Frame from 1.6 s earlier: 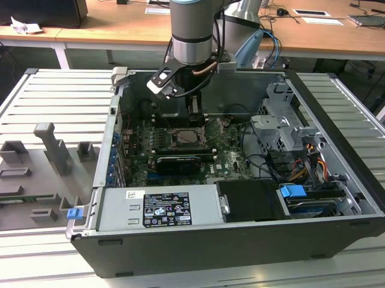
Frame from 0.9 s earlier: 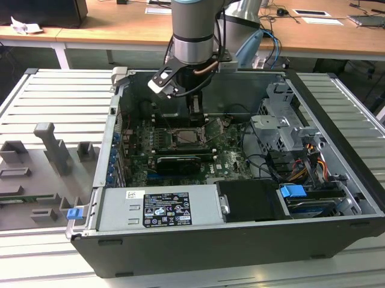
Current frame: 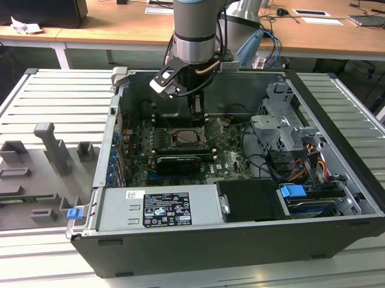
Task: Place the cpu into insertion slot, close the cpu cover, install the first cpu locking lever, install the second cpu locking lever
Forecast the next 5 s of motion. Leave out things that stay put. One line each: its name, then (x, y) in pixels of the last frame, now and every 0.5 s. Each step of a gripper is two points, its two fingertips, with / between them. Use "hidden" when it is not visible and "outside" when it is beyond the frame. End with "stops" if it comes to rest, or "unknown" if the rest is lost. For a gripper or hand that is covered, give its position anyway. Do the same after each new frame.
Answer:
gripper: (195, 128)/(195, 128) (196, 127)/(196, 127) (198, 127)/(198, 127) (199, 124)/(199, 124) (201, 124)/(201, 124) (203, 124)/(203, 124) (205, 124)/(205, 124) (207, 124)/(206, 124) (209, 124)/(209, 124) (211, 124)/(210, 124) (214, 124)/(214, 123)

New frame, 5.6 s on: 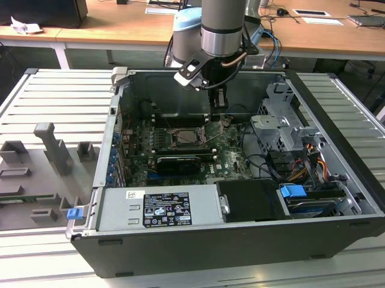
gripper: (215, 122)/(215, 122) (216, 121)/(216, 121) (219, 121)/(219, 121) (222, 121)/(222, 121) (223, 121)/(223, 121) (224, 121)/(224, 121) (225, 121)/(225, 121) (229, 122)/(228, 122) (230, 124)/(230, 124) (230, 127)/(230, 127) (227, 127)/(227, 127)

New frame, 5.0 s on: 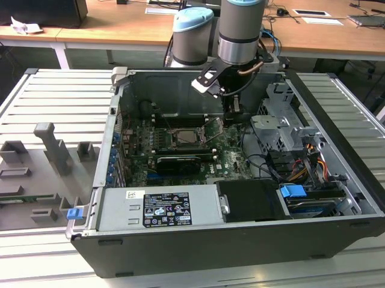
metal CPU socket cover: (212, 130) (211, 130) (209, 129) (208, 128) (205, 127) (205, 127) (203, 127) (202, 127) (202, 127) (200, 127) (192, 131)
gripper: (227, 127)/(227, 127) (226, 126)/(226, 126) (224, 126)/(224, 126) (218, 127)/(218, 126) (216, 127)/(216, 126) (214, 127)/(214, 126) (212, 127)/(212, 127) (210, 127)/(210, 127) (209, 127)/(209, 127) (208, 127)/(207, 127) (206, 127)/(206, 127)

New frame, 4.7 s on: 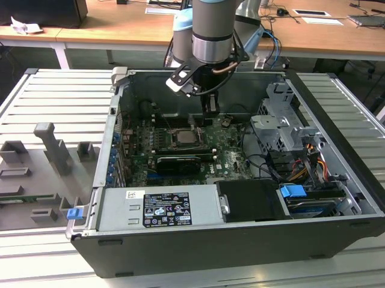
metal CPU socket cover: (196, 127) (190, 134) (187, 137) stops
gripper: (207, 127)/(207, 127) (205, 127)/(205, 127) (203, 127)/(203, 127) (201, 127)/(201, 127) (199, 127)/(199, 127) (197, 127)/(197, 127) (195, 127)/(195, 127) (193, 127)/(193, 127) (190, 127)/(190, 127) (188, 127)/(188, 127) (187, 127)/(187, 127)

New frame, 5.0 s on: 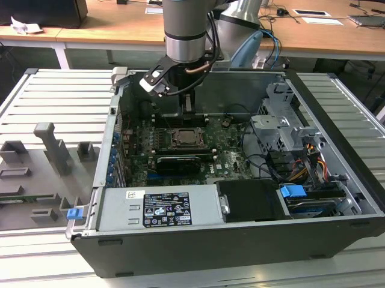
gripper: (187, 127)/(187, 127) (187, 126)/(187, 126) (187, 126)/(187, 126) (187, 125)/(187, 125) (187, 124)/(187, 124) (187, 123)/(187, 123) (187, 118)/(187, 118) stops

